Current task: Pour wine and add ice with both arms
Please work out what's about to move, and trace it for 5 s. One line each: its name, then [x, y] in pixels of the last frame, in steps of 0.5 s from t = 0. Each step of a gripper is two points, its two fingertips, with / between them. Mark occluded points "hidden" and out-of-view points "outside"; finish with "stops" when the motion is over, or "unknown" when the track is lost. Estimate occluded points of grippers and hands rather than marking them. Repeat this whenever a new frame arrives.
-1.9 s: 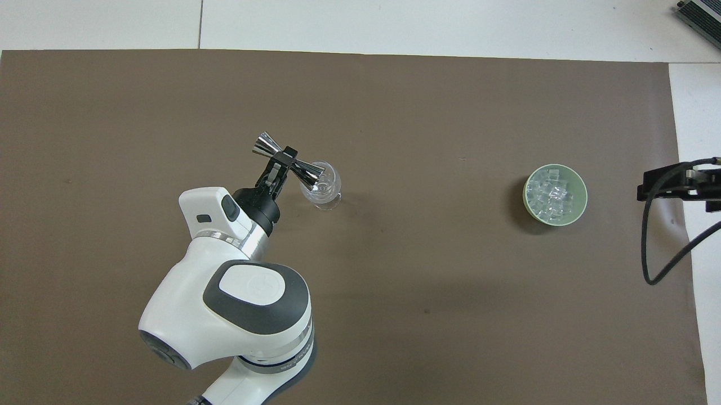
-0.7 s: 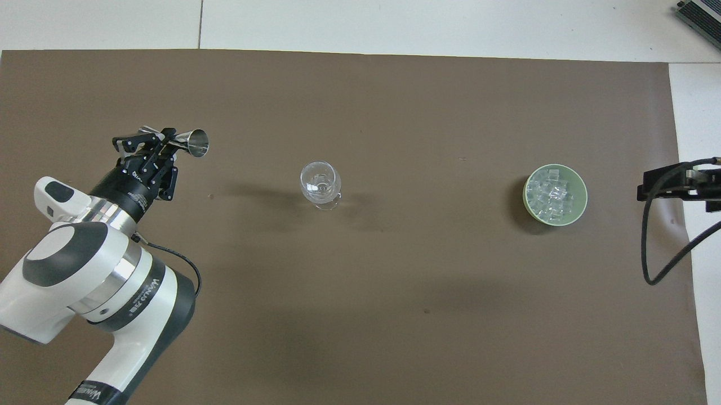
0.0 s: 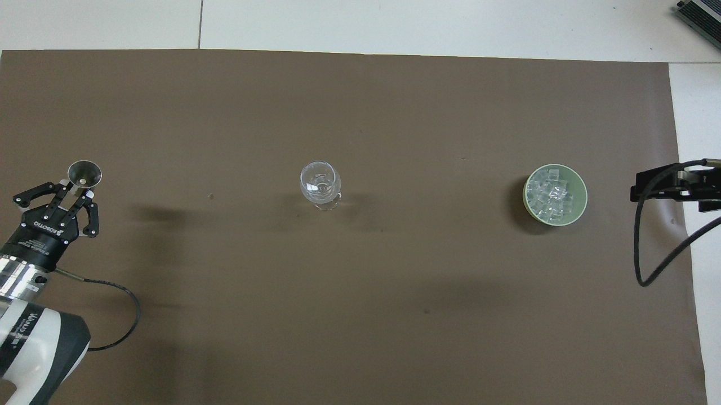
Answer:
steel jigger: [80, 180] [77, 181] [87, 169] [93, 160] stops
robot's left gripper: [80, 171]/[91, 177] [82, 177]/[93, 182] [86, 164]/[97, 168] [93, 153]/[103, 158] [94, 149]/[104, 153] [100, 151]/[109, 154] [100, 150]/[109, 154] [100, 150]/[109, 154] [97, 149]/[111, 155] [91, 148]/[114, 158] [78, 148]/[115, 163]
robot's right gripper: [706, 202]/[638, 194] [672, 193]/[612, 191] [645, 188]/[591, 193] [613, 179]/[567, 190] [590, 187]/[549, 199] [581, 194]/[551, 203] [580, 196]/[555, 203] [573, 199]/[561, 202] [574, 198]/[562, 201] [582, 190]/[570, 192] [548, 184]/[534, 182]

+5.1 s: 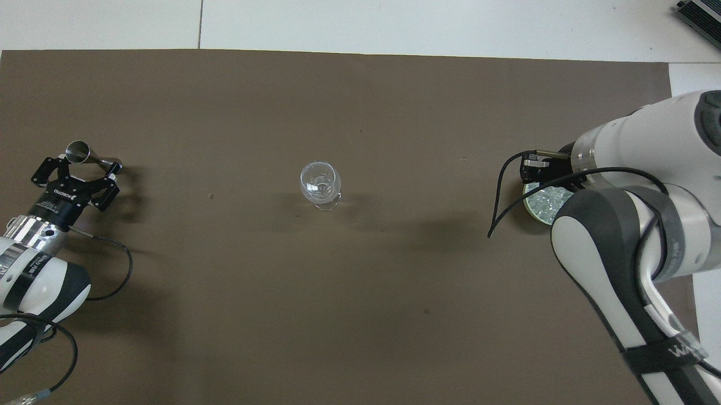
robot's left gripper: [77, 148]/[115, 163] [68, 144]/[108, 160] [61, 137]/[104, 153] [68, 127]/[115, 149] [85, 119]/[126, 154] [101, 120]/[119, 166] [97, 135]/[71, 176] [104, 156]/[48, 177] [84, 174]/[18, 170] [95, 176]/[32, 173] [91, 179]/[28, 176]
robot's right gripper: [544, 183]/[530, 180] [511, 182]/[497, 177] [433, 185]/[419, 178] [358, 187]/[346, 179] [333, 186]/[322, 177] [323, 190]/[312, 182] [323, 191]/[312, 183] [330, 195]/[305, 177] [363, 182]/[322, 158] [452, 155]/[404, 138] [555, 149]/[500, 136]

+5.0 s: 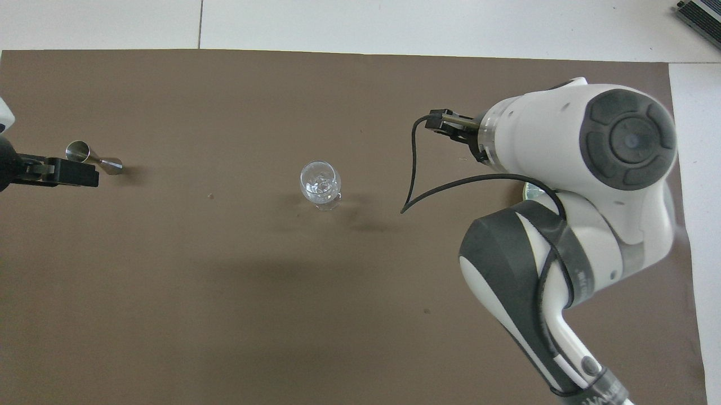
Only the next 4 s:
robot's left gripper: [92, 178]/[29, 175] [78, 176]/[15, 174] [65, 166]/outside [62, 167]/outside stops
robot's right gripper: [546, 149]/[492, 136] [635, 162]/[574, 150] [708, 176]/[641, 163] outside/[659, 182] [714, 195]/[646, 187] [707, 194]/[639, 187] stops

